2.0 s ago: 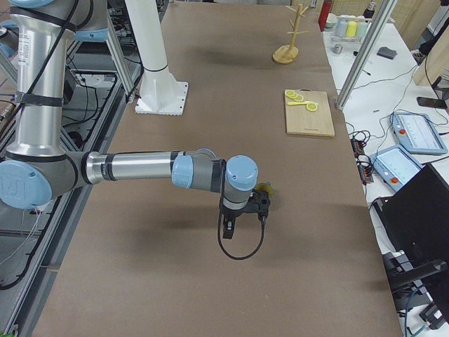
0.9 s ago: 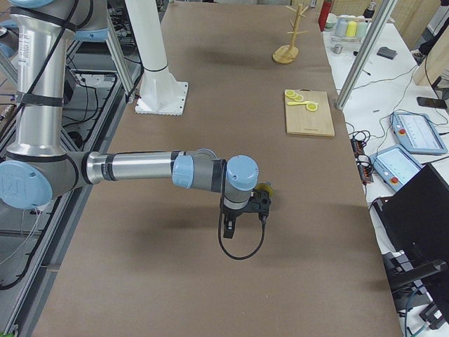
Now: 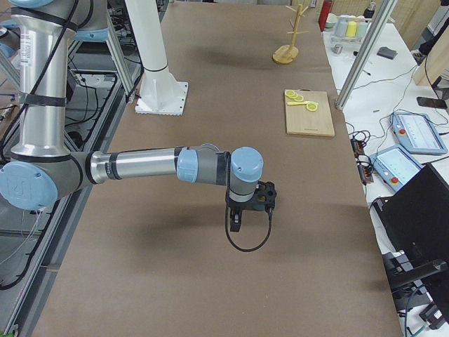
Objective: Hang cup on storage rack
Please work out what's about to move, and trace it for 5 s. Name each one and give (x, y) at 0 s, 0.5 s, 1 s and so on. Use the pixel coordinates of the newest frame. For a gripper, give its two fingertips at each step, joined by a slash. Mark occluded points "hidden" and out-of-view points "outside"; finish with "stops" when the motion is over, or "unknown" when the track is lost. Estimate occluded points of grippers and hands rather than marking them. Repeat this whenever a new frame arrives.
dark blue cup with yellow inside: (262, 197) (262, 197) (262, 197) (262, 197) (262, 197) (272, 168) (282, 139) (277, 114) (266, 91) (259, 90) (253, 91)
robot's right gripper: (235, 202)/(234, 226) (253, 188)/(251, 212) (264, 183)/(261, 204) (262, 188)/(259, 208) (259, 193)/(257, 207) (263, 192)/(262, 193) (282, 157)/(282, 158) (277, 109)/(277, 109) (265, 90)/(265, 91) (257, 89)/(257, 90) (253, 91)/(253, 91)

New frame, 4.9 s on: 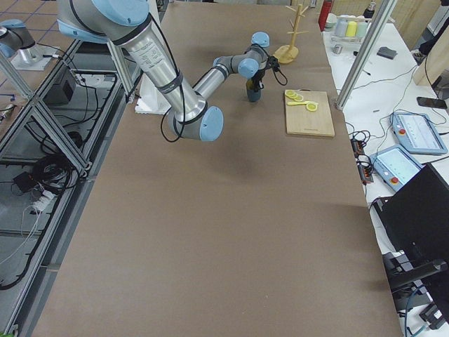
robot's left gripper: outside outside outside outside (266, 8)/(255, 11) (261, 47)/(248, 46) (256, 70)/(243, 70) (252, 80)/(238, 80) (253, 83)/(240, 84) (248, 87)/(244, 87) (246, 84)/(243, 84)
robot's right gripper: (254, 91)/(254, 92) (249, 90)/(250, 92) (245, 76)/(252, 87) (260, 74)/(265, 87) (277, 89)/(281, 104) (283, 104)/(287, 120) (285, 110)/(289, 126) stops

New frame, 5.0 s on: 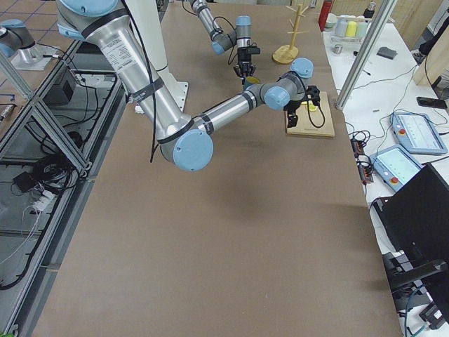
dark blue cup with yellow inside: (251, 88) (267, 69) (289, 47) (296, 34) (295, 26) (294, 18) (296, 15) (298, 13) (302, 13) (305, 13) (307, 14)
robot's left gripper: (246, 83)/(243, 83) (258, 67)/(255, 67) (279, 50)/(278, 50) (291, 37)/(291, 36) (288, 28)/(289, 25) (283, 20)/(284, 16) (285, 13)/(286, 9) (289, 13)/(290, 10) (293, 14)/(294, 10) (297, 13)/(298, 9) (300, 14)/(301, 10)
robot's right gripper: (285, 111)/(289, 126) (284, 110)/(288, 125) (283, 108)/(287, 124) (283, 106)/(288, 121) (283, 103)/(288, 118) stops

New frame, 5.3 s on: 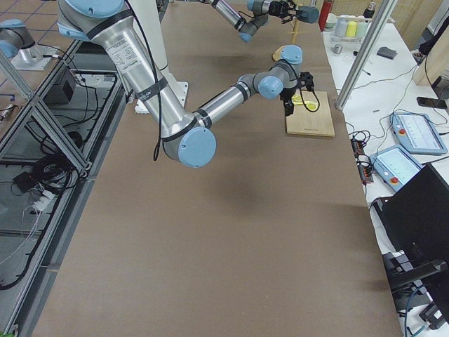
dark blue cup with yellow inside: (308, 14) (306, 15) (304, 16) (302, 17) (302, 19) stops
robot's left gripper: (300, 15)/(301, 11) (298, 15)/(299, 11) (295, 16)/(296, 12) (294, 16)/(295, 13) (294, 17)/(295, 12) (291, 21)/(295, 7) (286, 17)/(291, 0) (275, 6)/outside outside outside outside
robot's right gripper: (282, 100)/(287, 115) (282, 101)/(286, 115) (281, 101)/(286, 116) (280, 101)/(285, 115) (280, 101)/(285, 115) (280, 101)/(285, 115) (279, 100)/(284, 114) (283, 112)/(287, 127) (288, 149)/(288, 167) (282, 182)/(281, 202) (276, 201)/(277, 222)

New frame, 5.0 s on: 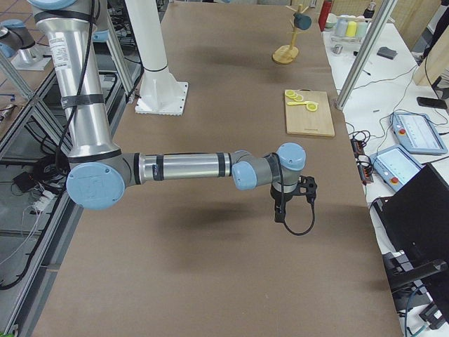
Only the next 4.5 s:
robot's left gripper: outside outside outside outside outside outside stops
robot's right gripper: (276, 202)/(277, 223) (266, 218)/(266, 240) (263, 221)/(262, 244) (266, 219)/(266, 242) (266, 218)/(266, 241) (266, 210)/(265, 234) (263, 200)/(260, 223) stops

